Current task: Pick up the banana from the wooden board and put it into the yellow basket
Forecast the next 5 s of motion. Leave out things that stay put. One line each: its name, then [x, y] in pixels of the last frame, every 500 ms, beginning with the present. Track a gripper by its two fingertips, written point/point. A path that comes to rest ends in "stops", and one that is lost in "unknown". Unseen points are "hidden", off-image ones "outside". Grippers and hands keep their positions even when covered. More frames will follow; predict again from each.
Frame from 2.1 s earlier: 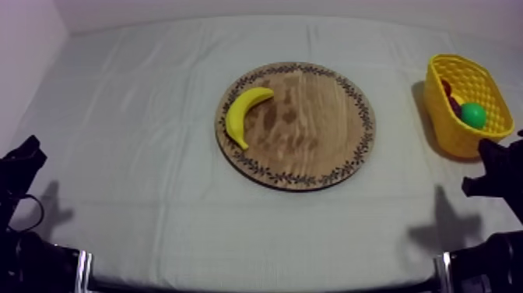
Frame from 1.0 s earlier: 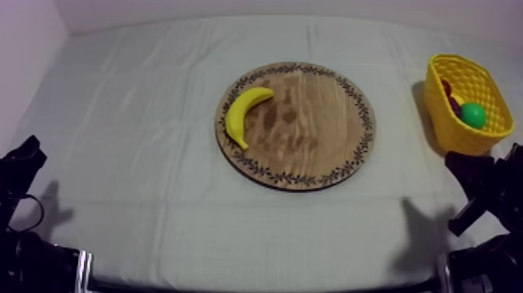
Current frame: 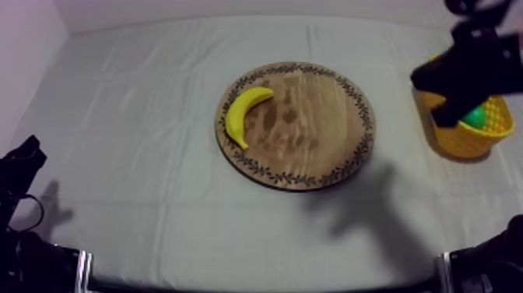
robot's right gripper: [419, 77]/[419, 76] [349, 17]/[349, 17] [302, 8]/[302, 8] [293, 16]/[293, 16] [276, 25]/[285, 26] [251, 34]/[304, 36] [235, 38]/[301, 44] [224, 82]/[284, 81] [218, 97]/[271, 97] [212, 102]/[262, 103] [222, 98]/[256, 98]

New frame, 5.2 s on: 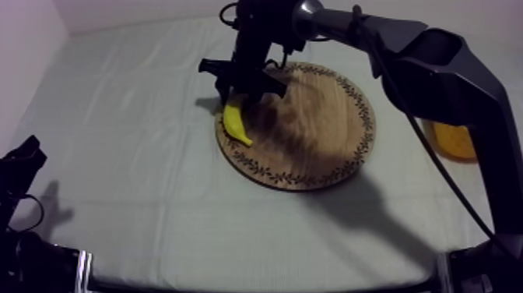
yellow banana: [238, 111] [245, 102] [259, 80] [275, 54] [310, 37] [373, 32] [441, 34] [493, 59] [489, 87] [480, 94] [472, 101]
robot's right gripper: [227, 98]/[251, 98] [232, 90]/[253, 90] [244, 61]/[268, 62] [259, 20]/[285, 22] [274, 15]/[299, 14] [336, 12]/[358, 12] [424, 17]/[442, 18] [475, 40]/[492, 42] [472, 72]/[488, 73] [458, 91]/[480, 94] [451, 90]/[491, 96]

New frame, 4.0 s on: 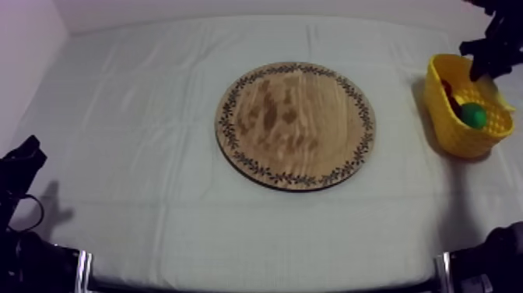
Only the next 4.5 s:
yellow banana: [489, 87] [480, 94] [472, 101] [463, 108] stops
robot's right gripper: [472, 72]/[488, 73] [458, 91]/[480, 94] [451, 90]/[491, 96] [467, 71]/[507, 80] [490, 69]/[521, 76] [505, 108]/outside [499, 140]/[504, 140] [496, 149]/[496, 149] [496, 147]/[496, 147] [497, 142]/[497, 142]

